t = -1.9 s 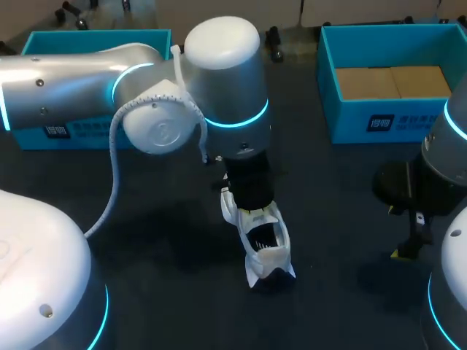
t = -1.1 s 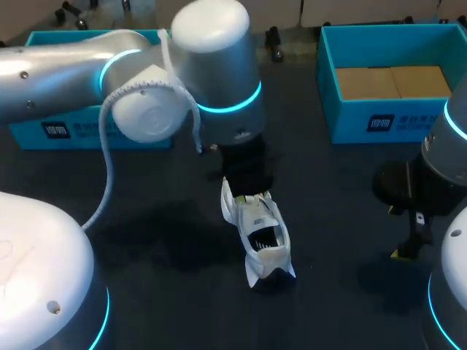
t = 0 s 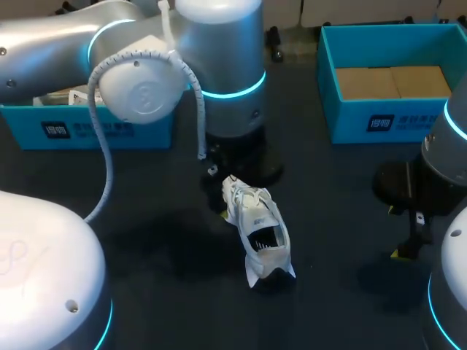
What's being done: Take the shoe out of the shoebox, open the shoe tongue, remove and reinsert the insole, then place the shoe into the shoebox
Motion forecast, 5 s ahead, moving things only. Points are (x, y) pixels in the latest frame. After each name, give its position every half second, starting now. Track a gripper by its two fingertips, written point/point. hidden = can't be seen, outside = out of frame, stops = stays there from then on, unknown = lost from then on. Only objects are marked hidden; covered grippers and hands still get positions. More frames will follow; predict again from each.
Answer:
white and beige sneaker: (257, 230) (257, 230) (257, 230) (257, 230) (257, 230) (257, 230) (257, 227) (257, 219) (253, 186) (241, 132) (220, 80)
robot's left gripper: (254, 187)/(225, 215) (244, 191)/(234, 227) (246, 216)/(259, 252) (260, 234)/(271, 273) (268, 245)/(278, 285) (268, 253)/(278, 292) (272, 265)/(280, 289) (275, 268)/(278, 276) (271, 240)/(272, 247) (253, 184)/(254, 190) (225, 119)/(226, 124)

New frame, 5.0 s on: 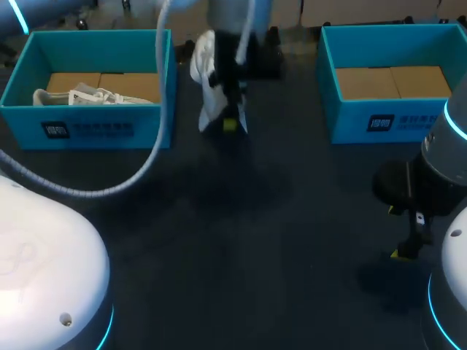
white and beige sneaker: (220, 80) (194, 54) (167, 28) (140, 1) hidden hidden hidden (73, 0) (76, 0) (82, 1) (81, 11)
robot's left gripper: (225, 119)/(226, 124) (229, 103)/(230, 107) (198, 50)/(199, 54) (135, 14)/(136, 18) (128, 5)/(129, 8) outside outside outside outside (26, 4)/(19, 5) (19, 7)/(12, 7)

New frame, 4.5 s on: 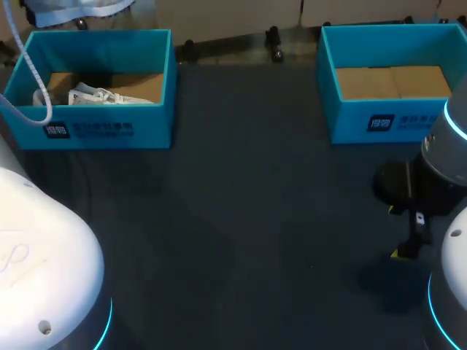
white and beige sneaker: (82, 1) (81, 11) (80, 20) (85, 35) (91, 46) (97, 52) (100, 57) (104, 64) (108, 69) (110, 72) (110, 74)
robot's left gripper: (26, 4)/(19, 5) (19, 7)/(12, 7) (23, 24)/(16, 23) (30, 39)/(23, 38) (37, 47)/(31, 46) (44, 52)/(37, 52) (48, 58)/(42, 57) (52, 64)/(45, 63) (58, 69)/(52, 69) (62, 73)/(55, 72) (63, 75)/(56, 74)

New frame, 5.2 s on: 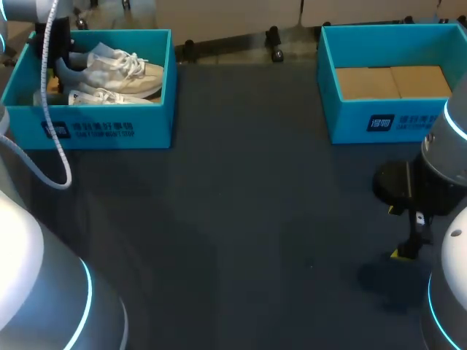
robot's left gripper: (62, 77)/(56, 76) (63, 76)/(52, 74) (70, 64)/(40, 63) (58, 49)/(26, 49) (45, 54)/(10, 52) (42, 63)/(5, 62) (39, 83)/(4, 80) (42, 92)/(10, 89) (49, 101)/(23, 98) (51, 106)/(26, 104) (53, 110)/(29, 108)

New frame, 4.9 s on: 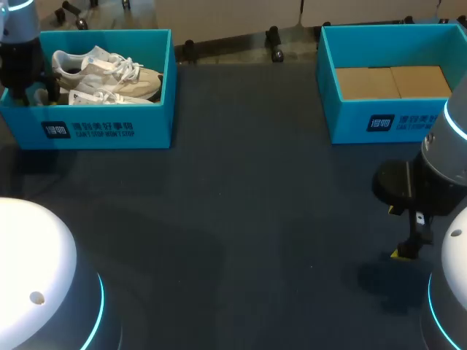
white sneaker with black logo: (93, 108) (93, 108) (93, 108) (94, 108) (95, 105) (94, 97) (89, 84) (78, 63) (64, 50) (49, 65) (49, 89)
robot's left gripper: (53, 109)/(28, 107) (53, 114)/(31, 112) (54, 118)/(31, 116) (47, 120)/(35, 119) (42, 116)/(34, 115) (40, 106)/(33, 105) (37, 94)/(29, 93) (22, 69)/(14, 69) (4, 51)/outside outside outside

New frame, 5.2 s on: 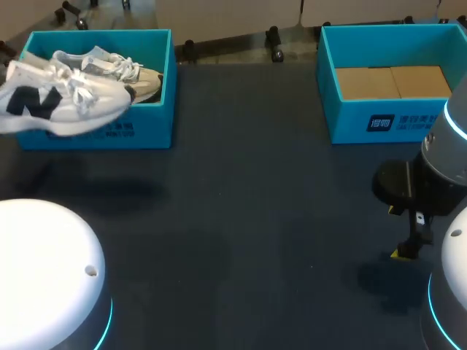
white sneaker with black logo: (48, 98) (83, 154) (101, 176) (138, 199) (174, 222) (206, 238) (230, 244) (247, 247) (260, 248) (272, 249) (274, 249)
robot's left gripper: outside (10, 161)/(1, 160) (25, 179)/(15, 179) (52, 194)/(42, 193) (108, 227)/(99, 226) (119, 225)/(110, 224) (152, 238)/(143, 237) (179, 246)/(170, 245) (194, 245)/(186, 244) (203, 245)/(195, 244) (217, 243)/(193, 240)

